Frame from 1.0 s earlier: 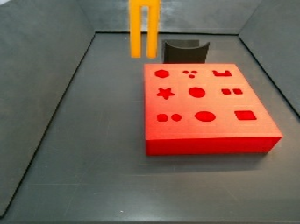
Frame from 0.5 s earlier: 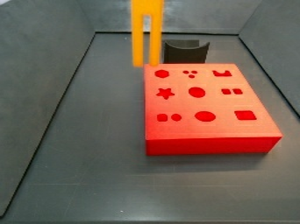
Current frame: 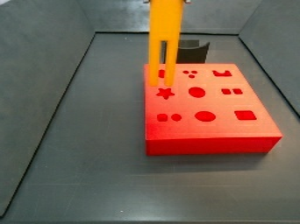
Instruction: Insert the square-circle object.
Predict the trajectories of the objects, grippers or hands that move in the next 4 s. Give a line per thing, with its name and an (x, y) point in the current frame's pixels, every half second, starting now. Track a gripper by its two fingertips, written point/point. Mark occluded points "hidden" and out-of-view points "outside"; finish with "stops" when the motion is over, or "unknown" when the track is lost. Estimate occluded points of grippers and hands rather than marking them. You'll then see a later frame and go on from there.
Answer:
orange two-pronged peg: (165, 34) (174, 40) (178, 57) (179, 69) (179, 75) (180, 73) (178, 75) (175, 81) (182, 99)
robot gripper: (148, 2)/(186, 2) (158, 11)/(197, 12) (163, 39)/(200, 39) (165, 55)/(200, 55) (166, 62)/(201, 62) (167, 60)/(202, 60) (165, 62)/(199, 62) (161, 68)/(195, 68) (171, 89)/(202, 89)

